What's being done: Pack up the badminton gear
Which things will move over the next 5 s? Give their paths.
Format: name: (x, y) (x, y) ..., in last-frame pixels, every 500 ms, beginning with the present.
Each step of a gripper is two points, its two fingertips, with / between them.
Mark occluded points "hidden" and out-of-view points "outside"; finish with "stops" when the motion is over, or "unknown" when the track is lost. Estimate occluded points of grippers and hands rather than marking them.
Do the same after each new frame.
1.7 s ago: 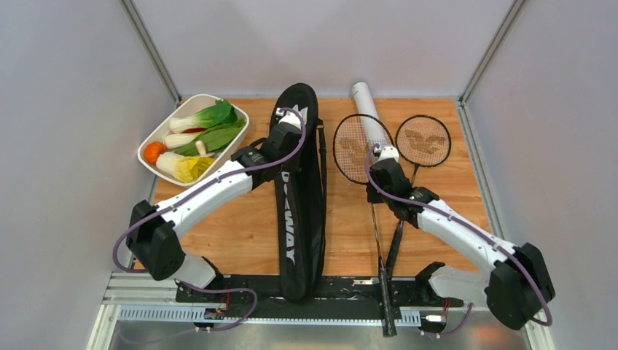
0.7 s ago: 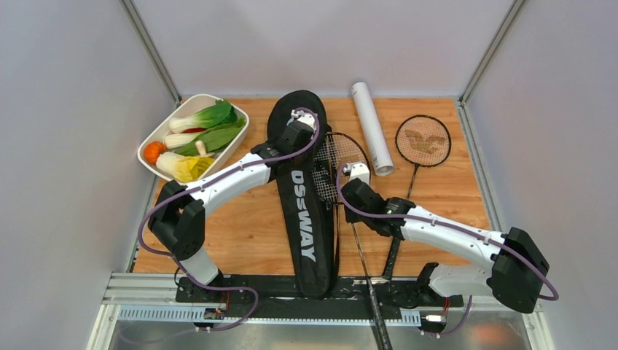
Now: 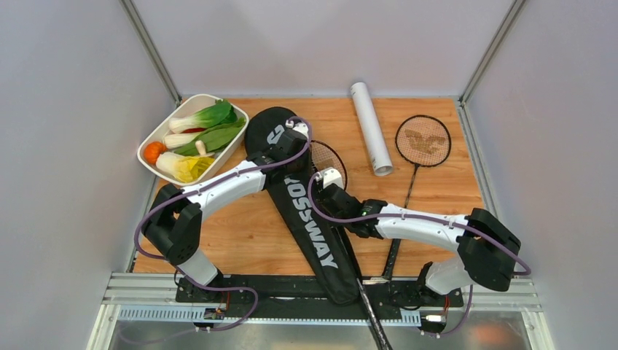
black Crossway racket bag: (299, 198) (298, 200) (295, 203) (299, 214) (300, 215) (302, 215) (304, 209) (308, 204) (308, 196) stops
badminton racket with silver shaft: (341, 230) (334, 227) (323, 221) (324, 228) (324, 228) (324, 228) (317, 211) (320, 198) (320, 191) stops
blue and silver drink can: hidden hidden (276, 124) (271, 129) (267, 129) (267, 129) (262, 128) stops
robot's left gripper: (313, 173)/(313, 173) (317, 181)/(317, 181) (313, 187)/(313, 187) (313, 189)/(313, 189) (313, 189)/(313, 189) (315, 187)/(315, 187) (316, 185)/(316, 185) (321, 182)/(321, 182) (318, 180)/(319, 180) (305, 211)/(321, 212) (306, 239)/(324, 244)
robot's right gripper: (327, 213)/(328, 212) (323, 210)/(324, 210) (312, 194)/(315, 193) (314, 215)/(332, 208) (328, 251)/(340, 244) (328, 261)/(334, 258) (325, 242)/(325, 242) (320, 228)/(320, 228) (323, 221)/(324, 221) (323, 213)/(323, 213) (323, 213)/(323, 213)

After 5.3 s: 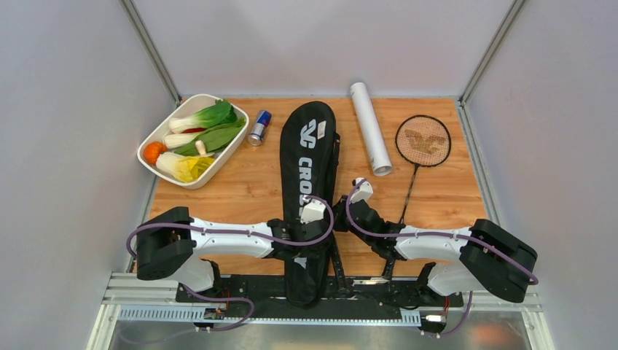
black Crossway racket bag: (308, 195) (305, 196) (306, 201) (305, 211) (305, 211) (306, 212) (306, 212) (305, 212) (301, 212) stops
badminton racket with silver shaft: (321, 189) (316, 192) (315, 196) (316, 203) (316, 203) (317, 204) (316, 204) (316, 204) (309, 206) (307, 204) (305, 203)
robot's left gripper: (311, 244)/(317, 246) (312, 241)/(312, 241) (319, 243)/(319, 243) (321, 253)/(321, 253) (320, 254)/(320, 254) (323, 254)/(323, 254) (323, 255)/(323, 255) (321, 255)/(321, 255) (319, 256)/(319, 256) (317, 254)/(317, 254) (319, 247)/(319, 247)
robot's right gripper: (322, 213)/(323, 213) (316, 210)/(317, 210) (316, 212)/(320, 213) (314, 224)/(328, 223) (325, 250)/(333, 247) (323, 245)/(323, 245) (322, 236)/(328, 235) (330, 258)/(339, 256) (325, 259)/(328, 258) (320, 252)/(324, 252) (316, 250)/(320, 251)

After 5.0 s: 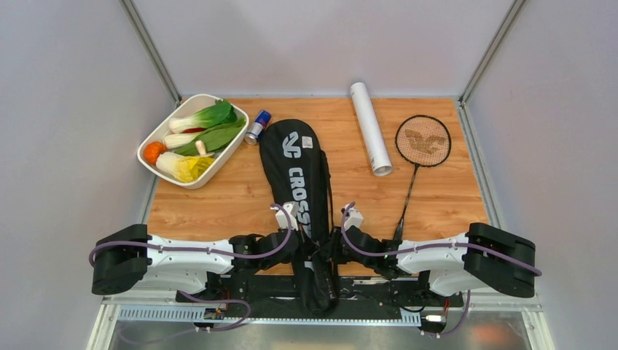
black Crossway racket bag: (300, 208) (303, 206) (303, 207) (302, 210) (302, 210) (300, 208) (299, 204) (302, 199) (304, 191) (303, 187) (300, 187)
badminton racket with dark shaft: (413, 180) (413, 180) (413, 180) (413, 180) (413, 180) (413, 180) (414, 180) (425, 182) (428, 155) (366, 171) (354, 216)
robot's left gripper: (319, 247)/(319, 247) (320, 246)/(320, 246) (320, 249)/(320, 249) (317, 251)/(317, 251) (310, 252)/(310, 252) (307, 250)/(307, 250) (309, 245)/(309, 245) (315, 236)/(315, 236) (317, 226)/(317, 226) (311, 217)/(311, 217) (308, 218)/(308, 218)
robot's right gripper: (316, 250)/(320, 251) (314, 251)/(317, 251) (315, 248)/(317, 248) (313, 250)/(319, 250) (349, 206)/(363, 211) (398, 200)/(417, 211) (397, 208)/(410, 215) (411, 209)/(411, 209) (417, 188)/(417, 188) (372, 196)/(372, 196) (361, 251)/(361, 251)

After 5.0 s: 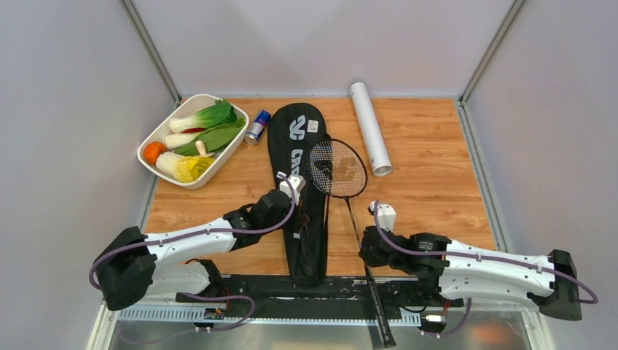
badminton racket with dark shaft: (353, 219) (357, 235) (348, 227) (324, 199) (312, 185) (311, 184) (311, 185) (308, 185) (303, 183) (298, 181) (295, 179)
robot's right gripper: (361, 254)/(362, 254) (366, 269)/(367, 269) (354, 260)/(354, 260) (328, 228)/(329, 227) (315, 210)/(316, 210) (307, 209)/(316, 208) (315, 239)/(326, 236) (321, 250)/(325, 249) (309, 244)/(313, 243) (303, 239)/(307, 239) (301, 235)/(305, 236)

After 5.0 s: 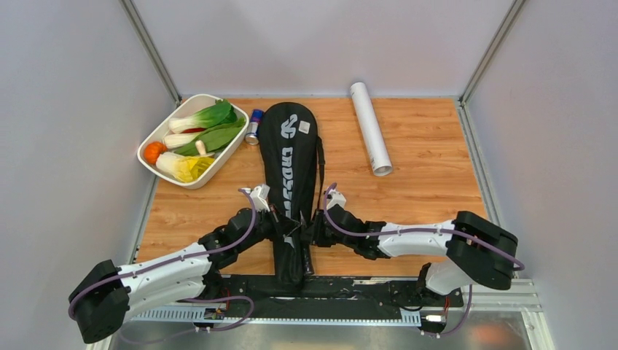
black Crossway racket bag: (289, 187) (285, 182) (286, 179) (291, 175) stops
robot's left gripper: (299, 224)/(299, 224) (298, 223)/(298, 223) (296, 223)/(296, 223) (292, 234)/(298, 234) (289, 240)/(298, 241) (293, 241)/(293, 241) (290, 242)/(290, 242) (292, 245)/(292, 245) stops
robot's right gripper: (301, 235)/(305, 235) (300, 231)/(305, 231) (296, 233)/(300, 233) (299, 215)/(303, 216) (298, 214)/(302, 216) (298, 215)/(302, 216) (295, 217)/(300, 218) (290, 220)/(297, 222) (290, 224)/(294, 225) (297, 226)/(308, 229) (302, 211)/(317, 214)

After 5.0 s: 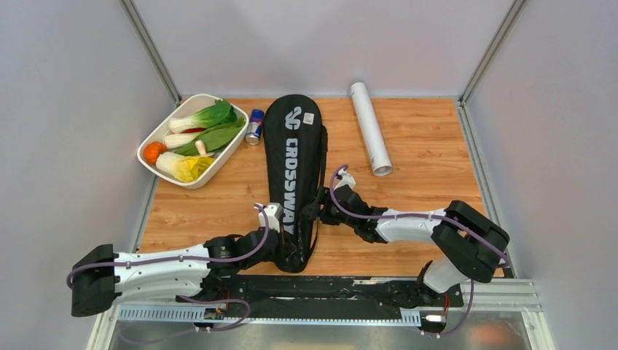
black Crossway racket bag: (294, 176) (294, 176) (294, 176) (294, 176) (295, 176) (295, 176) (295, 176) (295, 176) (308, 173) (328, 170) (325, 179)
robot's left gripper: (295, 246)/(295, 246) (295, 248)/(295, 248) (296, 248)/(296, 248) (293, 246)/(302, 247) (291, 244)/(301, 245) (295, 241)/(304, 243) (298, 242)/(306, 243) (298, 242)/(307, 243) (293, 199)/(304, 198) (259, 143)/(272, 137) (253, 137)/(267, 129)
robot's right gripper: (302, 210)/(316, 213) (298, 212)/(311, 214) (293, 209)/(306, 211) (299, 208)/(299, 208) (304, 208)/(315, 211) (301, 203)/(317, 207) (303, 202)/(322, 205) (299, 199)/(311, 201) (321, 189)/(321, 189) (342, 182)/(343, 182) (336, 211)/(336, 211)

